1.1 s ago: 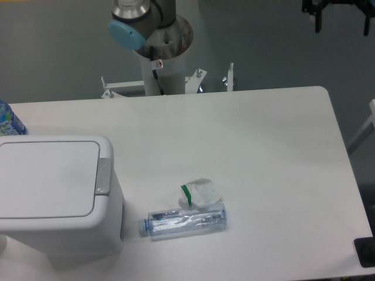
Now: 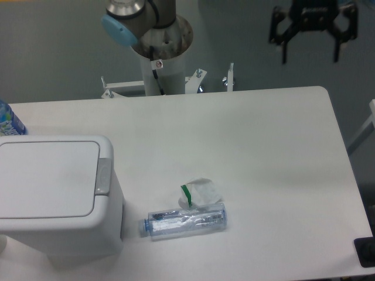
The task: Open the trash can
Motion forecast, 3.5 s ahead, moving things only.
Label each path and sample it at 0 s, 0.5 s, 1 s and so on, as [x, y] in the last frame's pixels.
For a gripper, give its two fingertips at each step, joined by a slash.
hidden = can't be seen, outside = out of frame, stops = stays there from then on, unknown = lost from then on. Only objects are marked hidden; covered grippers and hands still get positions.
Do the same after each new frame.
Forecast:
white trash can lid: [47, 179] [47, 179] [47, 179] [47, 179] [47, 179] [44, 178] [21, 167] [4, 159]
gripper: [338, 54]/[290, 57] [260, 119]/[213, 122] [193, 161]/[145, 157] [158, 177]/[111, 170] [154, 185]/[108, 178] [153, 188]/[107, 180] stops

